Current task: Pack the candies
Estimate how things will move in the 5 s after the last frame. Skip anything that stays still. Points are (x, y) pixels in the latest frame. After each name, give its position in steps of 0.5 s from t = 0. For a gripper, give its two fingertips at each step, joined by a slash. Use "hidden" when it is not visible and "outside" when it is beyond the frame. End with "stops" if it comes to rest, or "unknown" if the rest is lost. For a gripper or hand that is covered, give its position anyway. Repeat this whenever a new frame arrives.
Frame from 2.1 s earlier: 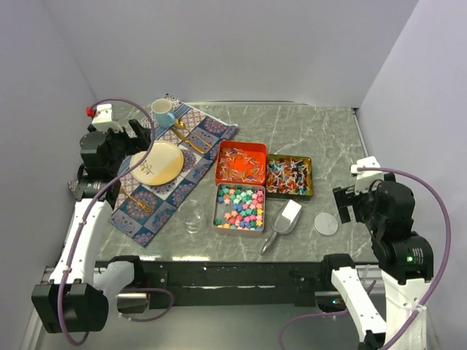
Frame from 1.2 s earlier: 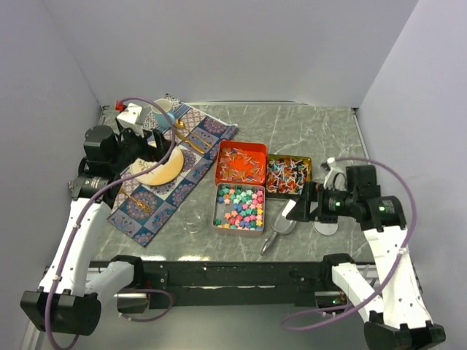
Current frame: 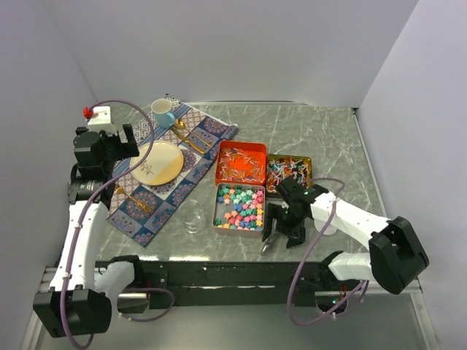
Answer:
metal scoop: (282, 224) (279, 222) (279, 222) (280, 222) (280, 222) (272, 207) (258, 180) (258, 178) (264, 186) stops
robot's left gripper: (103, 138)/(132, 136) (103, 140)/(132, 137) (105, 142)/(133, 138) (104, 139)/(133, 137) (105, 141)/(134, 139) (104, 141)/(133, 139) (110, 136)/(139, 138) (128, 144)/(153, 147) (145, 162)/(167, 163) (138, 164)/(162, 167) (127, 165)/(153, 167)
robot's right gripper: (263, 240)/(286, 246) (274, 240)/(298, 246) (272, 236)/(295, 237) (278, 243)/(295, 244) (277, 247)/(289, 247) (281, 248)/(286, 248) (270, 207)/(275, 206) (277, 183)/(279, 179) (298, 182)/(297, 176) (296, 170)/(294, 165) (297, 172)/(294, 168)

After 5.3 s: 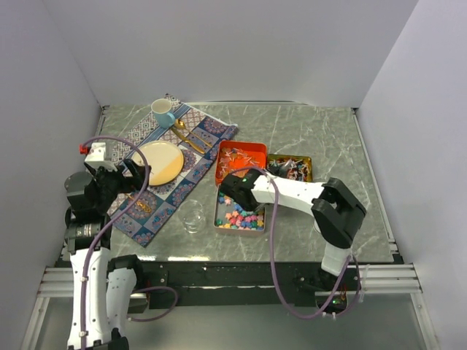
metal scoop: (263, 187) (239, 178) (214, 170) (206, 173) (196, 166) (204, 172) (204, 173) (204, 172) (210, 175) (240, 189) (268, 196)
robot's left gripper: (124, 166)/(149, 165) (128, 166)/(152, 167) (160, 168)/(173, 167) (175, 163)/(183, 161) (181, 164)/(181, 164) (188, 172)/(188, 172) (187, 173)/(187, 173) (187, 172)/(187, 172) (185, 172)/(185, 172) (143, 133)/(152, 130) (141, 142)/(152, 140)
robot's right gripper: (288, 170)/(285, 166) (274, 158)/(270, 155) (255, 154)/(253, 149) (247, 169)/(246, 164) (231, 163)/(230, 158) (235, 173)/(235, 166) (235, 184)/(235, 173) (235, 184)/(235, 174) (233, 178)/(233, 172) (272, 178)/(271, 173) (290, 178)/(287, 174)

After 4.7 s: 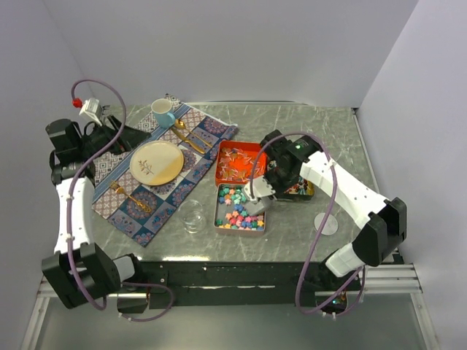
metal scoop: (263, 199) (269, 193) (263, 194) (254, 197) (246, 200) (237, 204) (231, 200) (227, 185) (217, 180) (206, 186) (202, 186)
tin of star candies: (240, 209) (240, 209) (240, 209) (240, 209) (236, 209) (232, 209) (229, 209) stops
clear jar: (193, 217) (193, 217) (193, 217) (192, 216) (190, 216) (187, 215) (184, 214) stops
robot's left gripper: (140, 136)/(150, 134) (142, 149)/(154, 147) (143, 155)/(155, 152) (143, 155)/(155, 153) (143, 155)/(154, 153) (143, 153)/(153, 149) (140, 151)/(151, 146) (138, 150)/(150, 145) (132, 153)/(146, 147) (121, 159)/(138, 151) (118, 160)/(135, 152)
robot's right gripper: (283, 186)/(280, 182) (290, 171)/(286, 168) (288, 166)/(283, 163) (279, 167)/(275, 165) (269, 178)/(266, 175) (270, 193)/(266, 189) (260, 191)/(257, 187) (265, 181)/(264, 176) (258, 164)/(256, 159) (241, 169)/(237, 165) (237, 162)/(233, 158)

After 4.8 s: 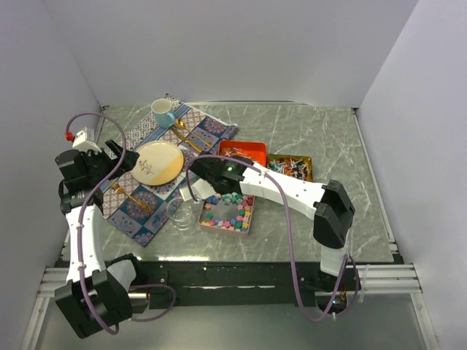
metal scoop: (201, 186) (202, 186) (200, 182) (197, 159) (224, 156) (280, 171) (301, 175) (294, 168) (286, 165) (282, 167) (287, 172)
robot's left gripper: (119, 161)/(137, 153) (115, 160)/(133, 152) (115, 160)/(133, 152) (117, 160)/(134, 152) (138, 150)/(153, 145) (146, 150)/(161, 145) (144, 152)/(160, 147) (140, 157)/(156, 151) stops
robot's right gripper: (237, 164)/(234, 160) (233, 159)/(229, 156) (222, 153)/(217, 150) (219, 153)/(214, 150) (300, 147)/(300, 141) (350, 169)/(349, 163) (348, 160)/(346, 155) (338, 153)/(337, 149) (328, 160)/(326, 156) (319, 174)/(319, 170) (317, 189)/(319, 184)

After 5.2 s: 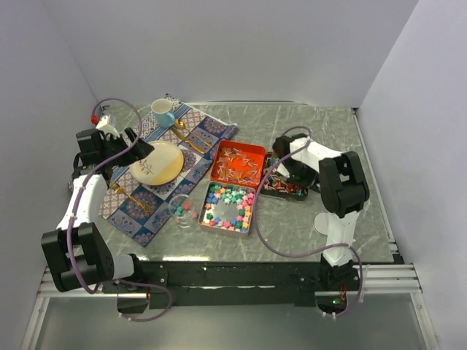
metal scoop: (289, 174) (291, 172) (291, 168) (268, 157) (220, 164) (198, 196) (197, 194) (199, 192) (200, 191) stops
robot's left gripper: (137, 153)/(153, 147) (133, 145)/(150, 139) (132, 145)/(150, 141) (133, 144)/(150, 139) (120, 144)/(139, 136) (109, 168)/(128, 157) stops
robot's right gripper: (320, 192)/(322, 188) (320, 189)/(323, 185) (318, 190)/(320, 186) (315, 180)/(317, 175) (257, 162)/(257, 156) (244, 187)/(242, 182) (240, 179)/(237, 174) (239, 171)/(236, 166) (238, 166)/(234, 162) (235, 164)/(232, 160) (235, 161)/(231, 157)

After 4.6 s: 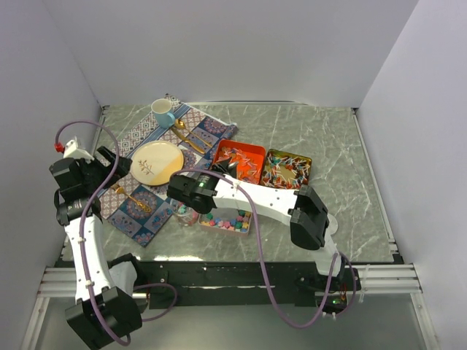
metal scoop: (201, 188) (201, 188) (219, 179) (211, 160) (205, 155) (202, 150) (200, 153) (212, 151) (221, 151) (218, 147) (214, 150)
robot's left gripper: (112, 171)/(129, 159) (112, 170)/(129, 159) (128, 161)/(143, 153) (159, 151)/(170, 146) (180, 157)/(188, 151) (172, 149)/(180, 141) (176, 158)/(186, 150) (178, 160)/(188, 152) (160, 135)/(162, 124) (191, 158)/(191, 147) (192, 155)/(191, 146)
robot's right gripper: (235, 162)/(231, 158) (235, 160)/(230, 156) (266, 151)/(263, 146) (261, 172)/(261, 166) (251, 167)/(252, 161) (253, 172)/(254, 166) (240, 162)/(240, 156) (238, 160)/(241, 154) (259, 168)/(260, 162) (248, 148)/(248, 143) (246, 151)/(246, 145)

